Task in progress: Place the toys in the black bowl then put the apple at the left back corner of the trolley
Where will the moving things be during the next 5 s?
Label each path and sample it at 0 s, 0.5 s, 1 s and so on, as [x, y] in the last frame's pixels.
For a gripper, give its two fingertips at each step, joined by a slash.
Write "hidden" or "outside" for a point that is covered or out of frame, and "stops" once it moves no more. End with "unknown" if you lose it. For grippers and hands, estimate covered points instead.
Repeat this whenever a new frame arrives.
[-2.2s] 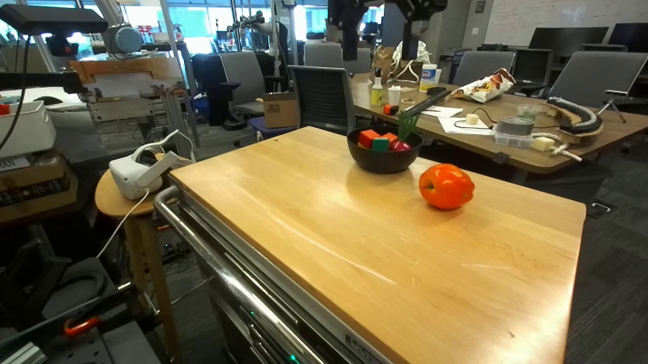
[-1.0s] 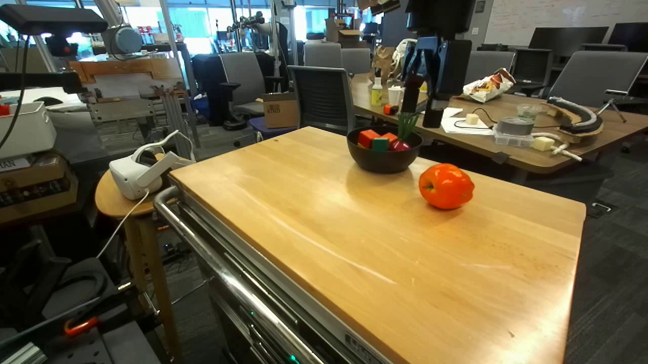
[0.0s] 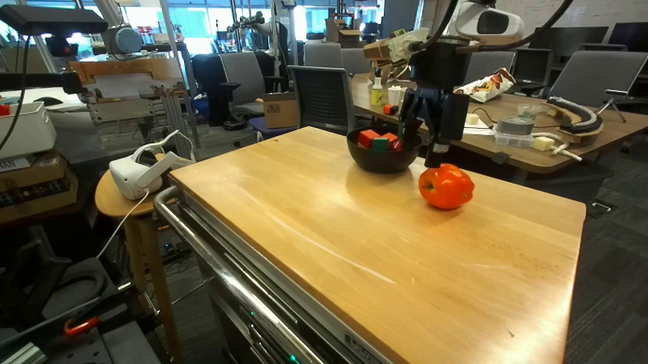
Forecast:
red apple: [447, 186] [447, 186] [448, 188] [438, 184] [377, 137] [315, 91] [276, 95] [253, 114] [245, 131] [236, 140] [226, 147]
gripper: [432, 169]/[408, 154] [435, 188]/[411, 171] [451, 205]/[424, 187] [450, 214]/[426, 197] [402, 183]/[377, 166] [314, 103]/[295, 90] [265, 100]/[248, 90] [249, 118]/[234, 111] [247, 138]/[230, 138] [232, 139]/[211, 141] [223, 149]/[200, 149]

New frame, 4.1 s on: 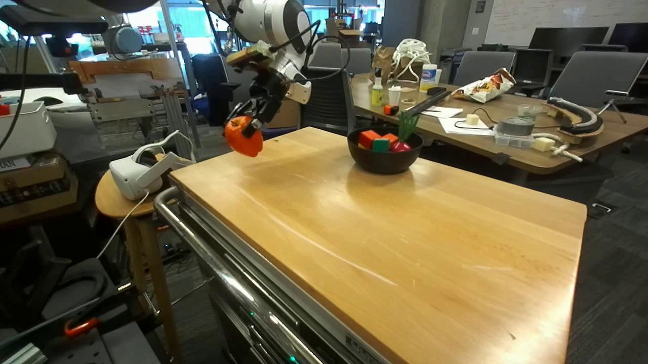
red apple: [244, 135] [233, 142] [223, 149] [219, 153] [220, 155] [220, 160] stops
gripper: [245, 137]/[227, 139] [228, 142]/[206, 144] [222, 151]/[199, 150] [223, 153]/[198, 151] [224, 155]/[200, 153] [225, 160]/[200, 159] [231, 156]/[202, 155] [228, 91]/[201, 90] outside outside outside

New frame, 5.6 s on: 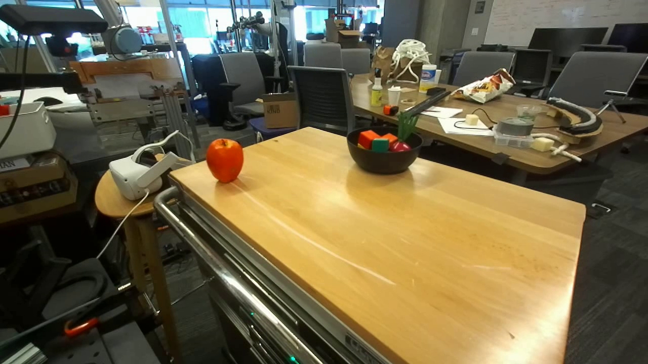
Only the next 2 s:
gripper: outside outside [260, 22]/outside [280, 48]/[262, 17] [298, 51]/[280, 22]

